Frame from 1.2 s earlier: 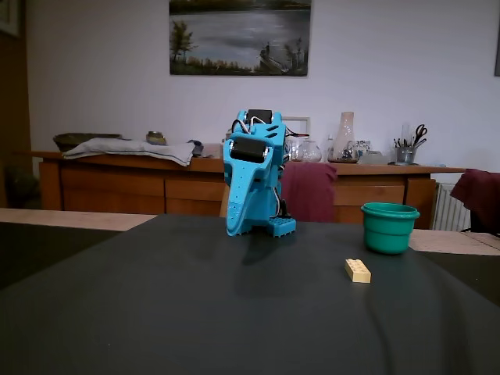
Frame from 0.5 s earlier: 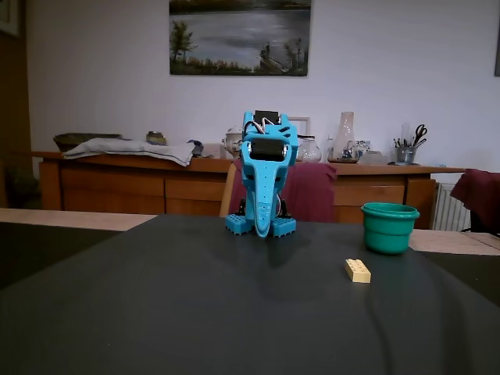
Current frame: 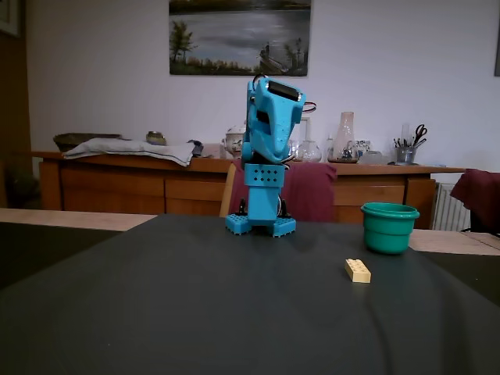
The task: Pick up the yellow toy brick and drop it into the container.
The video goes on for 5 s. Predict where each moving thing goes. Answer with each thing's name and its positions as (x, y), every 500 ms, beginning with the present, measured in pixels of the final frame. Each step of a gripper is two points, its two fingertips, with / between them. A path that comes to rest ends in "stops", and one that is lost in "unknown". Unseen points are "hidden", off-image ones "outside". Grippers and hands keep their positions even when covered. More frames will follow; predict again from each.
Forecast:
yellow toy brick: (358, 271) (358, 271) (358, 271) (358, 271) (358, 271) (358, 271) (358, 271) (355, 271) (343, 265) (349, 231) (385, 189)
gripper: (280, 153)/(280, 153) (318, 167)/(318, 167) (338, 221)/(338, 221) (353, 235)/(353, 235) (344, 252)/(365, 253) (348, 253)/(379, 254) (337, 262)/(369, 264) (330, 273)/(360, 277) (328, 274)/(336, 274) (339, 230)/(347, 231) (385, 187)/(392, 187)

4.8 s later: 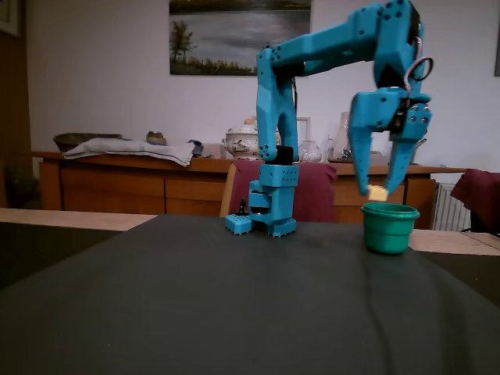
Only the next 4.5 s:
yellow toy brick: (377, 193) (396, 183) (391, 194) hidden hidden hidden hidden hidden hidden hidden
gripper: (367, 195)/(375, 196) (386, 185)/(392, 185) (384, 193)/(390, 194) (382, 198)/(394, 199) (382, 193)/(382, 193) (329, 82)/(330, 81) (240, 88)/(240, 88) (234, 200)/(234, 200) (235, 231)/(235, 231) (235, 232)/(235, 232)

